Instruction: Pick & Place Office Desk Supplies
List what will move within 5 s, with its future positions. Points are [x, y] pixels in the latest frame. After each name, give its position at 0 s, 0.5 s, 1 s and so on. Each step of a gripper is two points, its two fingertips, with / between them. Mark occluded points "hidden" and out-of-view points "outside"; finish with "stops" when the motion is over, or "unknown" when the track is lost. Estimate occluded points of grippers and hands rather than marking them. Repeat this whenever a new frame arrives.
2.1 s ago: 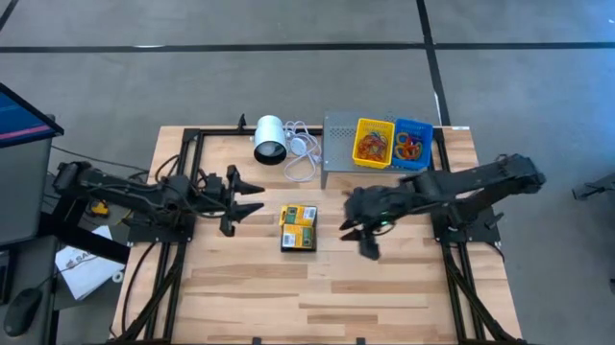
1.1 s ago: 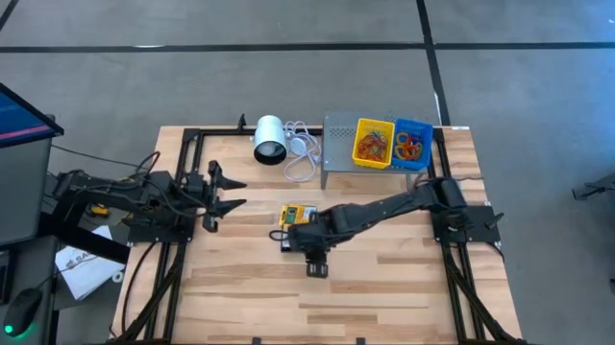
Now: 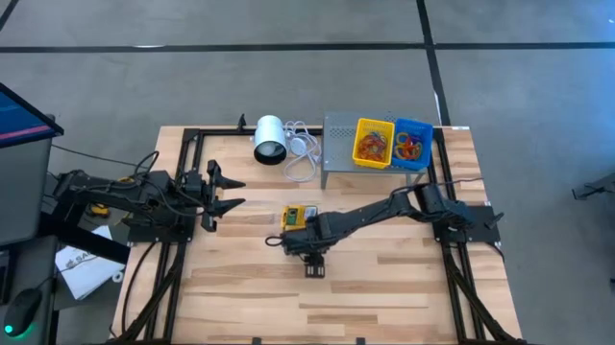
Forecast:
black plastic basket: [300, 231] [301, 231] [305, 231] [305, 231] [305, 231] [305, 228] [302, 220] [302, 205] [311, 178] [322, 150] [326, 144]
robot's right gripper: [311, 259]/[312, 248] [308, 258]/[308, 249] [311, 257]/[311, 252] [313, 254]/[313, 254] [313, 254]/[313, 254] [312, 251]/[312, 251] [308, 247]/[308, 247] [308, 234]/[308, 234] [311, 210]/[311, 210] [322, 178]/[322, 178] [327, 168]/[327, 168]

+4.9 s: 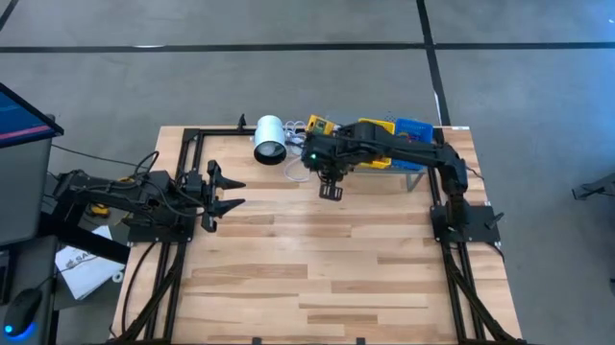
black plastic basket: [325, 146] [329, 135] [333, 129] [333, 133] [337, 137] [337, 141] stops
robot's right gripper: [326, 172]/[326, 172] [330, 160]/[330, 160] [332, 154]/[332, 154] [333, 162]/[333, 162] [336, 167]/[336, 167] [338, 167]/[338, 167] [341, 167]/[341, 167] [341, 169]/[342, 168] [342, 172]/[343, 166] [342, 173]/[345, 164] [343, 171]/[346, 162]

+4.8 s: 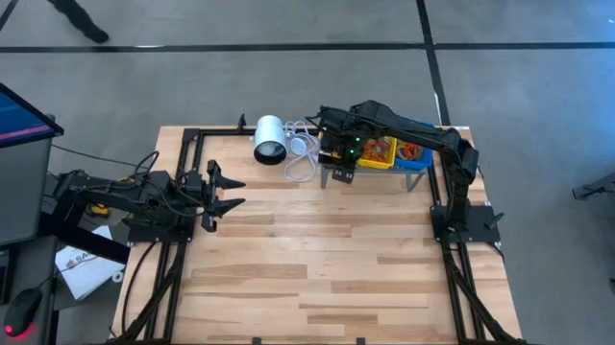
robot's left gripper: [246, 185]/[246, 199] [246, 185]/[246, 199] [246, 184]/[246, 198] [244, 179]/[244, 193] [253, 177]/[255, 188] [255, 179]/[258, 190] [250, 185]/[253, 196] stops
robot's right gripper: [340, 170]/[343, 161] [342, 168]/[345, 158] [341, 147]/[345, 137] [388, 161]/[388, 154] [399, 198]/[398, 192] [400, 207]/[399, 201] [389, 224]/[387, 219] [390, 232]/[388, 226] stops

